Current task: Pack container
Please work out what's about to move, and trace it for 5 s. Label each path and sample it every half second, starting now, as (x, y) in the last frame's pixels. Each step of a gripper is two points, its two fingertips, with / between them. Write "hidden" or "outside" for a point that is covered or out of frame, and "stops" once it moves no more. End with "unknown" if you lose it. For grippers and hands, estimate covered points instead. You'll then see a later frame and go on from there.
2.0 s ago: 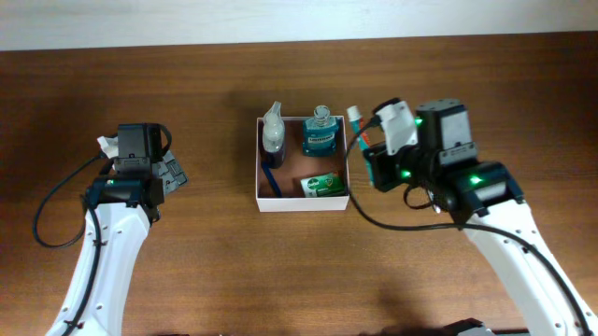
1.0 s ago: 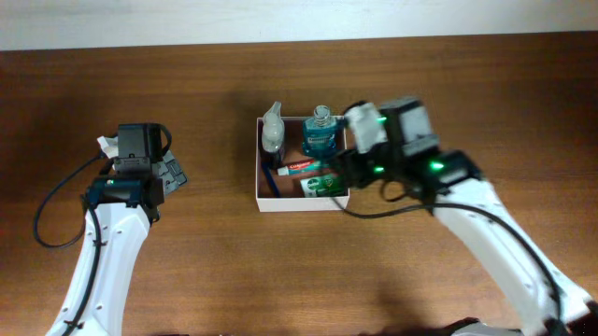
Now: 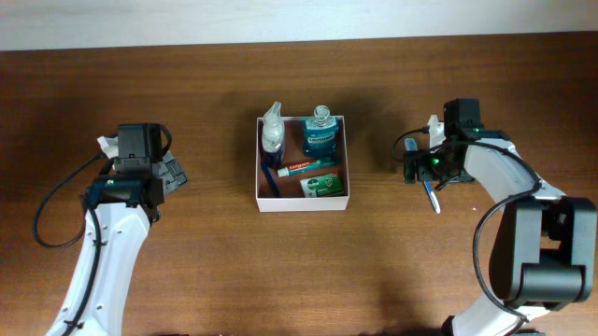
blue and white toothbrush: (423, 175) (423, 175) (424, 175) (427, 173) (424, 172) (417, 165) (374, 173) (330, 181) (307, 186) stops
robot's right gripper: (405, 173)/(445, 172) (404, 173)/(443, 171) (415, 173)/(436, 172) (423, 172)/(423, 172) (419, 173)/(419, 173) (415, 159)/(416, 159) (353, 165)/(353, 165) (318, 157)/(320, 155) (323, 169)/(325, 167) (342, 161)/(342, 160) (378, 223)/(426, 181)

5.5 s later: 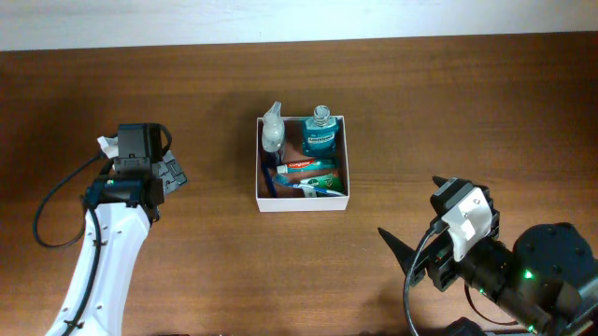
robot's left gripper: (120, 196)/(164, 171) (120, 196)/(164, 171) (120, 196)/(164, 171) (120, 196)/(164, 171) (120, 196)/(164, 171) (120, 196)/(164, 171) (120, 196)/(164, 171) (119, 195)/(163, 170) (104, 216)/(151, 186) (114, 260)/(156, 228) (119, 231)/(157, 205)
robot's right gripper: (380, 229)/(427, 184) (394, 225)/(448, 185) (379, 219)/(430, 190) (386, 216)/(433, 194) (384, 222)/(428, 198) stops

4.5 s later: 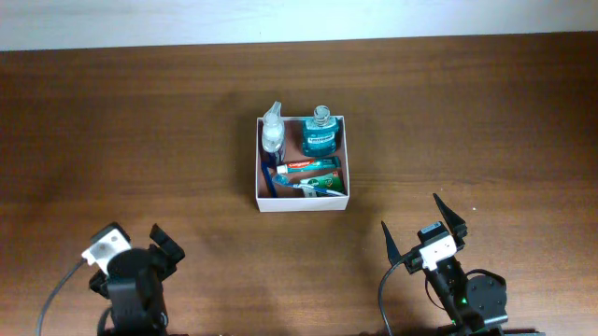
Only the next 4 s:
robot's left gripper: (114, 260)/(156, 228) (119, 231)/(157, 205) (126, 230)/(166, 209) (142, 222)/(191, 213) stops

